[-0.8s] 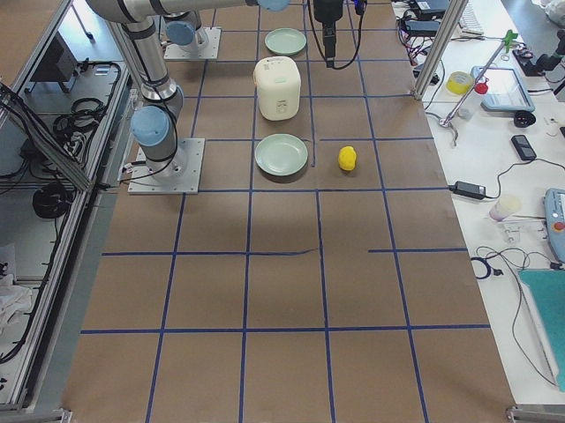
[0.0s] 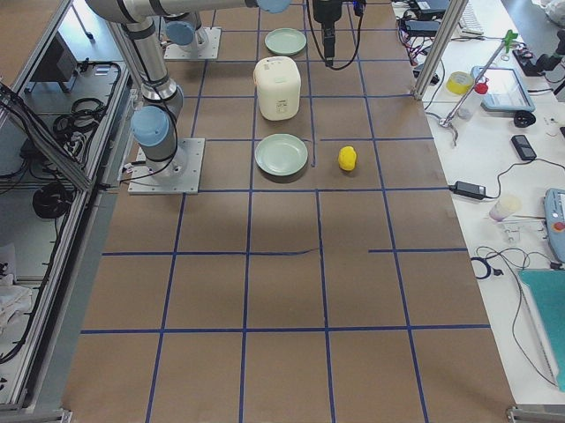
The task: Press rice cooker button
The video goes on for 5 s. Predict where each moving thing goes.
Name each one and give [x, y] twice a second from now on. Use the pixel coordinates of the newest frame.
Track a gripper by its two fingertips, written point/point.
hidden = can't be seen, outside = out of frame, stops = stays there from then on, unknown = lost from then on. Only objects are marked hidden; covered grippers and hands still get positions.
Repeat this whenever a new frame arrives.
white rice cooker: [277, 87] [277, 87] [277, 87] [277, 87] [277, 87] [277, 87] [277, 83] [277, 78] [277, 73] stops
black gripper: [328, 66]/[331, 66] [318, 67]/[321, 67] [308, 67]/[311, 67] [298, 68]/[301, 68] [283, 71]/[286, 71] [276, 79]/[278, 79] [285, 76]/[288, 76] [298, 71]/[301, 71] [311, 67]/[313, 67] [318, 66]/[321, 66] [324, 65]/[327, 65]

